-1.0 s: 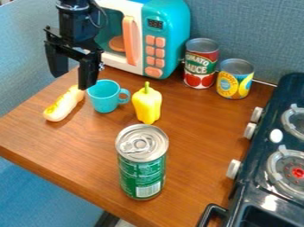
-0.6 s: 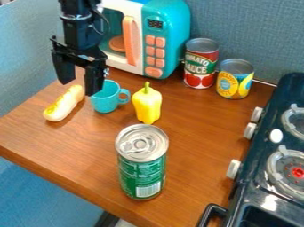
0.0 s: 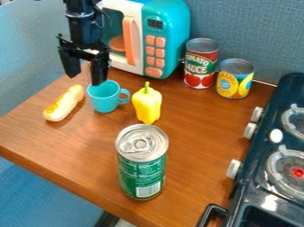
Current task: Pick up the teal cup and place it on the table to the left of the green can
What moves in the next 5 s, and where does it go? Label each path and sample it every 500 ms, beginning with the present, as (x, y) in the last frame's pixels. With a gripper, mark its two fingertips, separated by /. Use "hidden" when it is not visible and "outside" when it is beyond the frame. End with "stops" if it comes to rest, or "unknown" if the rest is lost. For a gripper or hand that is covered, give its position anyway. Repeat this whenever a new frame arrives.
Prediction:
teal cup: (106, 96) (106, 96) (106, 96) (103, 97) (102, 97) (100, 82) (98, 84) (96, 116) (92, 136) (88, 143) (85, 142)
black robot gripper: (74, 76)/(97, 84) (72, 74)/(95, 83) (71, 82)/(94, 91) (72, 87)/(91, 94) (79, 89)/(90, 94) (79, 76)/(86, 79) (75, 77)/(83, 80) (75, 106)/(82, 109) (73, 125)/(79, 128) (68, 133)/(76, 137) (64, 132)/(76, 137)

